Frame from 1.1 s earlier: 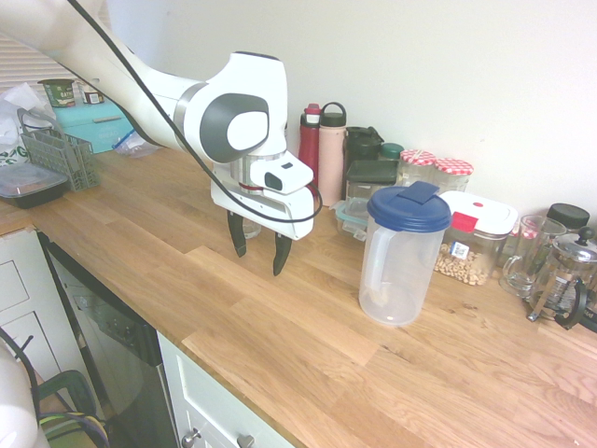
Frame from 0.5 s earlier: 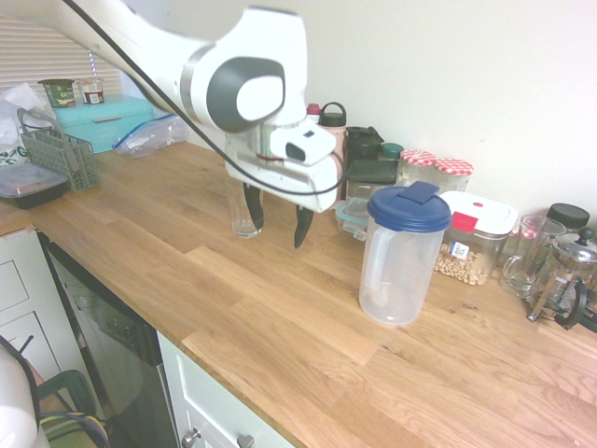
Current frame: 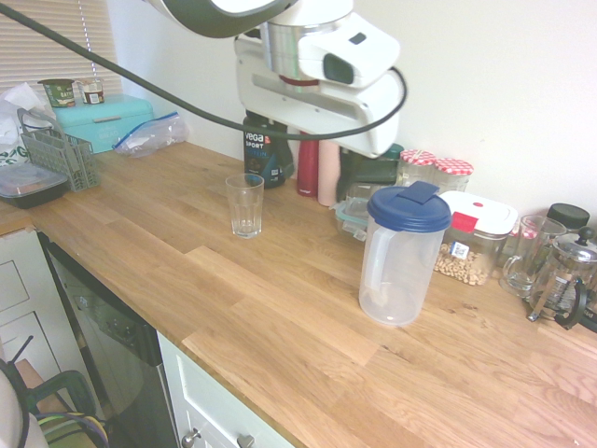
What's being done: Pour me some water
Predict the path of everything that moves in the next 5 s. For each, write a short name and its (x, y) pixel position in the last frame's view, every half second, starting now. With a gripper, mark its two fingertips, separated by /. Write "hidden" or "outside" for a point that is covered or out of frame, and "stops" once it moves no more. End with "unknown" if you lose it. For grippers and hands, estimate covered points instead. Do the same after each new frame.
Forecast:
clear pitcher with blue lid: (400, 254) (400, 254) (400, 254) (400, 254) (401, 252) (373, 232) (327, 201) (281, 170) (275, 178) (288, 190) (290, 183)
gripper: (336, 194)/(290, 173) (394, 244)/(345, 219) (407, 269)/(361, 245) (400, 261)/(366, 245) (389, 255)/(373, 248) (383, 241)/(379, 239) (340, 167)/(336, 166) (277, 142)/(273, 142) (282, 149)/(278, 150) (294, 154)/(292, 155) (292, 152)/(289, 153)

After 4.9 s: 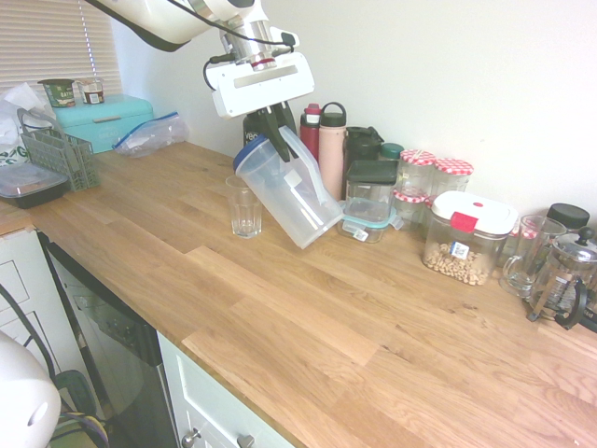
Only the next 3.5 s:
clear pitcher with blue lid: (288, 188) (301, 155) (341, 159) (393, 203) (410, 228) (421, 246) (423, 254) (425, 262)
gripper: (292, 152)/(290, 153) (294, 117)/(291, 118) (356, 127)/(352, 127) (400, 187)/(396, 186) (416, 218)/(412, 216) (410, 251)/(406, 249) (413, 265)/(409, 263) (414, 264)/(403, 259)

